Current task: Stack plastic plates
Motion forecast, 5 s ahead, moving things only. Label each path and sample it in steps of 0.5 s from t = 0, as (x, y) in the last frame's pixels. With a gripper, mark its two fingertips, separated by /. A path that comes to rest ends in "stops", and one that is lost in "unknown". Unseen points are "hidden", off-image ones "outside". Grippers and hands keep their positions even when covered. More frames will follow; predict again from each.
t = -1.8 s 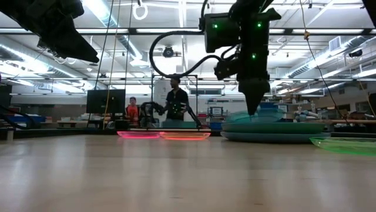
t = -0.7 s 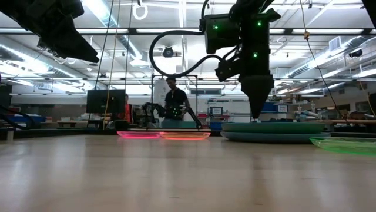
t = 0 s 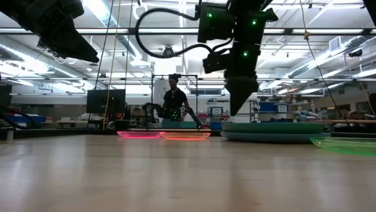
translucent orange plate: (185, 135) (185, 135) (185, 135) (185, 135) (189, 135) (189, 122) hidden hidden hidden hidden hidden
robot's right gripper: (233, 115)/(232, 112) (197, 114)/(196, 110) (194, 131)/(193, 126) (194, 141)/(194, 137) (195, 140)/(195, 139) (197, 129)/(197, 129) (216, 104)/(216, 104) (254, 115)/(254, 115) (261, 120)/(261, 118) (271, 110)/(270, 108) (194, 101)/(195, 100)

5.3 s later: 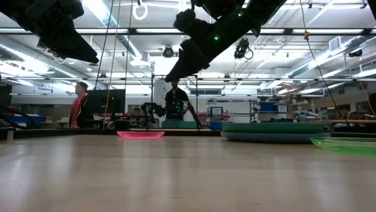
robot's left gripper: (97, 61)/(96, 55) (98, 60)/(97, 54) (94, 58)/(93, 53) (86, 68)/(85, 64) (90, 57)/(95, 54) (82, 63)/(89, 62) (80, 67)/(86, 66) (80, 68)/(86, 67) (83, 65)/(89, 64) (92, 58)/(97, 57) (92, 72)/(97, 74)
robot's right gripper: (165, 81)/(167, 80) (150, 105)/(152, 103) (134, 125)/(137, 122) (129, 129)/(134, 122) (134, 131)/(140, 125) (139, 128)/(144, 122) (161, 120)/(160, 114) (173, 127)/(169, 122) (154, 118)/(151, 114) (139, 111)/(140, 108) (156, 104)/(156, 102)

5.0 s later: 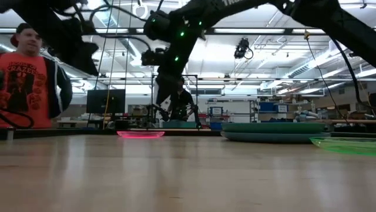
translucent pink plate: (141, 134) (141, 134) (141, 134) (141, 134) (141, 134) (134, 134) (142, 117) (150, 100) (157, 84) (161, 73) (162, 69)
robot's left gripper: (92, 72)/(97, 74) (109, 92)/(113, 95) (122, 119)/(122, 123) (127, 131)/(126, 136) (127, 134)/(126, 137) (125, 136)/(125, 136) (133, 122)/(133, 122) (140, 102)/(140, 102) (148, 75)/(148, 75) (148, 67)/(148, 67) (146, 64)/(146, 64)
robot's right gripper: (156, 104)/(156, 102) (208, 103)/(208, 102) (217, 101)/(217, 100) (224, 93)/(224, 92) (222, 90)/(222, 89) (222, 89)/(222, 88) (209, 88)/(209, 86) (205, 70)/(204, 68) (202, 33)/(201, 32) (190, 31)/(190, 27) (177, 53)/(174, 44)

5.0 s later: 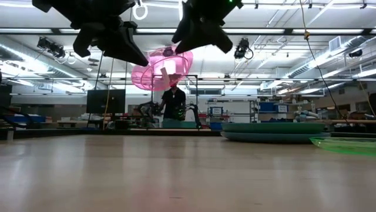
translucent pink plate: (162, 69) (165, 69) (193, 83) (220, 96) (248, 108) (258, 110) (258, 108) (261, 121) stops
robot's left gripper: (146, 64)/(146, 64) (150, 66)/(150, 66) (180, 82)/(180, 82) (214, 100)/(214, 100) (230, 110)/(230, 111) (233, 114)/(233, 114) (236, 106)/(236, 106) (239, 104)/(235, 110) (204, 113)/(201, 117) (186, 94)/(184, 97) (163, 86)/(160, 88)
robot's right gripper: (177, 53)/(174, 44) (186, 48)/(184, 38) (221, 49)/(221, 44) (236, 21)/(238, 22) (240, 37)/(243, 37) (238, 38)/(241, 39) (235, 36)/(238, 36) (237, 37)/(239, 38) (265, 43)/(264, 44) (264, 51)/(263, 51) (261, 103)/(261, 102)

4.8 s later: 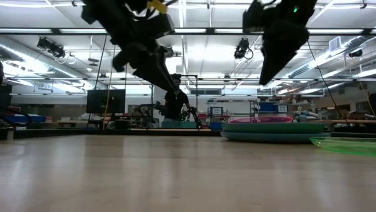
translucent green plate: (356, 145) (356, 145) (356, 145) (356, 145) (356, 145) (356, 145) (356, 145) (356, 146) (354, 144) (334, 129) (277, 84)
robot's left gripper: (173, 88)/(171, 90) (153, 79)/(149, 79) (142, 81)/(138, 80) (151, 70)/(147, 68) (156, 73)/(153, 73) (165, 72)/(164, 71) (170, 70)/(169, 70) (166, 74)/(165, 74) (166, 54)/(165, 53) (155, 53)/(153, 50) (157, 30)/(155, 23)
robot's right gripper: (262, 84)/(261, 84) (260, 119)/(259, 117) (267, 115)/(265, 115) (309, 115)/(299, 117) (348, 111)/(337, 110) outside outside outside outside outside (316, 77)/(316, 77)

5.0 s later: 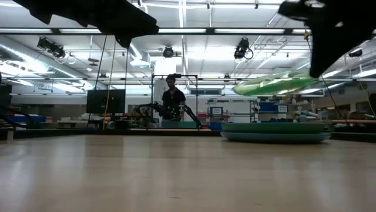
translucent green plate: (277, 84) (263, 112) (258, 117) hidden hidden hidden hidden hidden hidden hidden hidden
robot's left gripper: (157, 30)/(155, 23) (154, 31)/(151, 24) (154, 39)/(152, 33) (148, 32)/(145, 25) (141, 43)/(138, 39) (135, 56)/(133, 52) (119, 55)/(118, 51) (107, 60)/(105, 56) (103, 52)/(100, 48) (102, 61)/(99, 57) (102, 61)/(99, 57)
robot's right gripper: (316, 77)/(316, 77) (284, 105)/(283, 105) (272, 130)/(271, 129) (274, 122)/(269, 119) (269, 106)/(265, 104) (258, 84)/(256, 86) (261, 61)/(260, 66) (276, 49)/(274, 54) (278, 51)/(277, 58) stops

